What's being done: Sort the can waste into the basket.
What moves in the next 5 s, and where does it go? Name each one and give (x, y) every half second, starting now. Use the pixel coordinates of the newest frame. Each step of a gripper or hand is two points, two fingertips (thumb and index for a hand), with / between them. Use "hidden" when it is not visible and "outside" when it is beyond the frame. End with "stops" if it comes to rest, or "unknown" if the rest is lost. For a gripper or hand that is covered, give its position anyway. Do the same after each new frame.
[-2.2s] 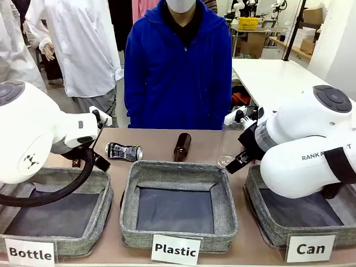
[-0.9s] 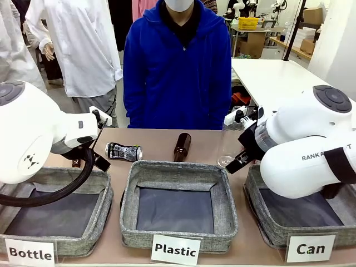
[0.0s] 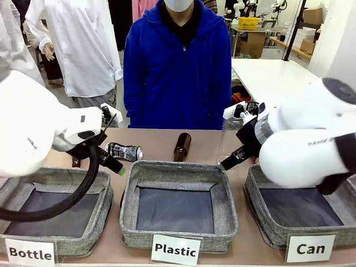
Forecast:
large clear plastic bottle: (233, 138) (233, 138) (233, 138) (233, 138) (233, 138) (233, 138) (233, 138) (223, 131) (200, 133) (182, 179) (175, 206)
hand on the right: outside outside outside outside outside (206, 112)/(209, 117) (213, 127)/(229, 127) (209, 135)/(233, 130) (193, 142)/(210, 136) (186, 176)/(197, 176) (184, 158)/(192, 161)
robot's left gripper: (122, 172)/(106, 159) (82, 140)/(82, 138) outside/(2, 117) outside outside (2, 112)/outside (92, 133)/(73, 135) (97, 121)/(77, 122) (103, 130)/(83, 130) (81, 115)/(70, 120) (16, 122)/(11, 131)
robot's right gripper: (241, 156)/(222, 167) (259, 141)/(251, 143) (338, 136)/(344, 123) outside outside stops

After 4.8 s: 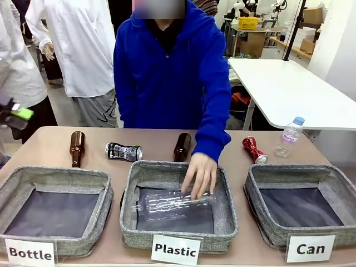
small water bottle with blue cap: (289, 137) (289, 137) (289, 137) (289, 137) (289, 137) (289, 137) (289, 137) (286, 134) (276, 127) (246, 133) (200, 164)
crushed black can: (124, 152) (124, 152) (124, 152) (124, 152) (124, 152) (124, 152) (124, 152) (124, 152) (124, 152) (123, 150) (112, 140)
hand on the right: (183, 193)/(193, 199) (186, 106)/(190, 105) outside outside outside (215, 105)/(215, 116) (247, 113)/(263, 117) (276, 123)/(304, 120) (265, 128)/(287, 123) (242, 135)/(252, 138) (208, 154)/(210, 166)
robot's left gripper: (28, 118)/(23, 126) (36, 124)/(27, 130) (84, 140)/(71, 139) (110, 142)/(94, 138) (118, 144)/(112, 131) (120, 146)/(119, 134) (120, 150)/(121, 137) (123, 156)/(128, 142) (119, 163)/(126, 149) (123, 160)/(124, 156) (115, 149)/(117, 143)

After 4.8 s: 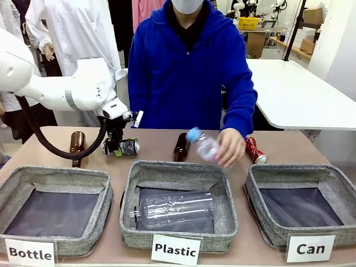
small water bottle with blue cap: (210, 149) (185, 186) (184, 189) stops
crushed black can: (121, 147) (99, 130) (63, 158) (36, 185) (37, 180) (171, 171) (238, 176) (259, 190) (281, 204) (294, 211) (294, 209)
brown glass bottle: (77, 149) (77, 149) (77, 149) (77, 149) (77, 149) (77, 149) hidden hidden hidden hidden (79, 140)
hand on the right: (217, 142)/(216, 159) (194, 171)/(200, 177) (203, 147)/(208, 151) outside outside outside outside outside outside outside outside
robot's left gripper: (121, 153)/(121, 153) (100, 140)/(102, 134) (50, 160)/(60, 153) (31, 198)/(44, 186) (34, 194)/(48, 184) (177, 182)/(179, 173) (265, 184)/(266, 175) (316, 193)/(313, 181) (321, 195)/(313, 169) (321, 193)/(312, 166) (324, 189)/(314, 162)

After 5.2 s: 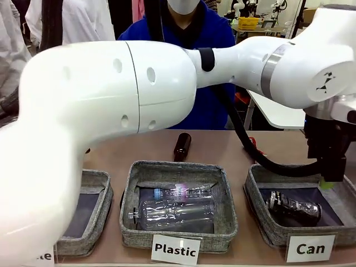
brown glass bottle: (79, 140) (68, 146) (70, 205) (67, 209) stops
brown glass bottle: (182, 148) (182, 148) (182, 148) (182, 148) (182, 148) (182, 148) (182, 148) (182, 148) (183, 148) (163, 154) (112, 171)
hand on the left: outside (75, 137)/(57, 149) (74, 187)/(56, 207) (75, 183)/(59, 197) (109, 128)/(103, 133) (151, 117)/(146, 118) (155, 117)/(151, 120) (159, 119)/(155, 121) (180, 134)/(172, 140) (171, 151)/(154, 162) (120, 162)/(98, 171)
robot's left gripper: (325, 188)/(316, 161) (311, 170)/(297, 148) (226, 182)/(217, 160) (211, 186)/(202, 163) (210, 180)/(201, 159) (159, 159)/(148, 150) (50, 152)/(38, 160) outside outside stops
robot's right gripper: outside outside outside outside outside outside (296, 138)/(301, 111) (270, 156)/(272, 129) (271, 153)/(274, 126) stops

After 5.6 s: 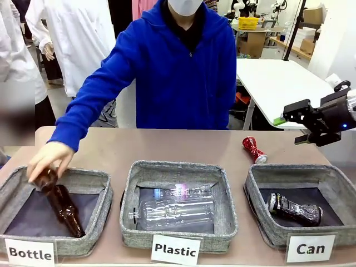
crushed red can: (254, 150) (254, 150) (254, 150) (254, 150) (254, 150) (254, 150) (254, 150) (254, 150) (255, 142) (265, 120) (311, 162)
brown glass bottle: (50, 190) (49, 195) (47, 199) (46, 204) stops
robot's left gripper: outside outside outside outside (3, 133)/(4, 155) outside stops
robot's right gripper: (293, 143)/(274, 125) (294, 143)/(274, 125) (288, 140)/(263, 132) (275, 138)/(251, 136) (263, 143)/(241, 141) (263, 151)/(241, 150) (256, 154)/(249, 154) (254, 156)/(251, 156) (257, 149)/(250, 148) (262, 126)/(257, 124) (304, 169)/(305, 170)

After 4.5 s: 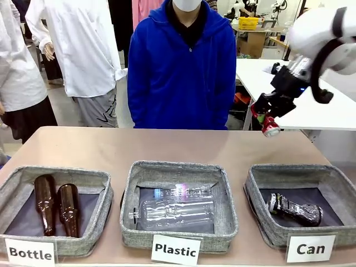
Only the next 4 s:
crushed red can: (265, 120) (311, 162) (333, 172) (333, 175) (327, 183) (315, 195) (313, 197) stops
robot's right gripper: (262, 126)/(257, 124) (304, 169)/(305, 170) (332, 176)/(338, 181) (326, 174)/(342, 190) (326, 173)/(343, 189) (313, 175)/(330, 193) (295, 154)/(310, 148) (284, 111)/(293, 83) (282, 114)/(291, 86)

